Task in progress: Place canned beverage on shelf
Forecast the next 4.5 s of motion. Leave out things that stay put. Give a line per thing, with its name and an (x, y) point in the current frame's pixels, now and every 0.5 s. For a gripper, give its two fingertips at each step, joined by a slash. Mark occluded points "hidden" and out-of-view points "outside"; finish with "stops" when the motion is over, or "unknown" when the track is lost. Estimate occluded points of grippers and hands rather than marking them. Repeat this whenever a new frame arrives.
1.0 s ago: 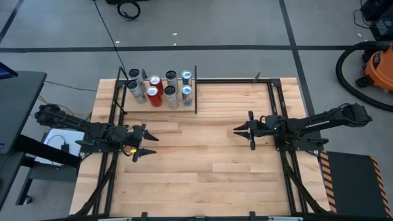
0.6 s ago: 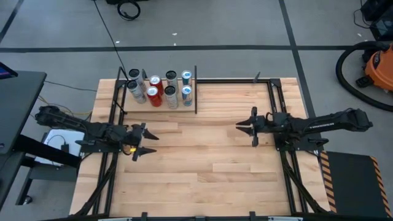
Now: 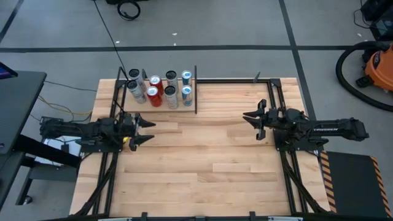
robot's right gripper: (242, 117)/(242, 113) (246, 114)/(246, 110) (257, 109)/(257, 106) (257, 106)/(258, 103) stops

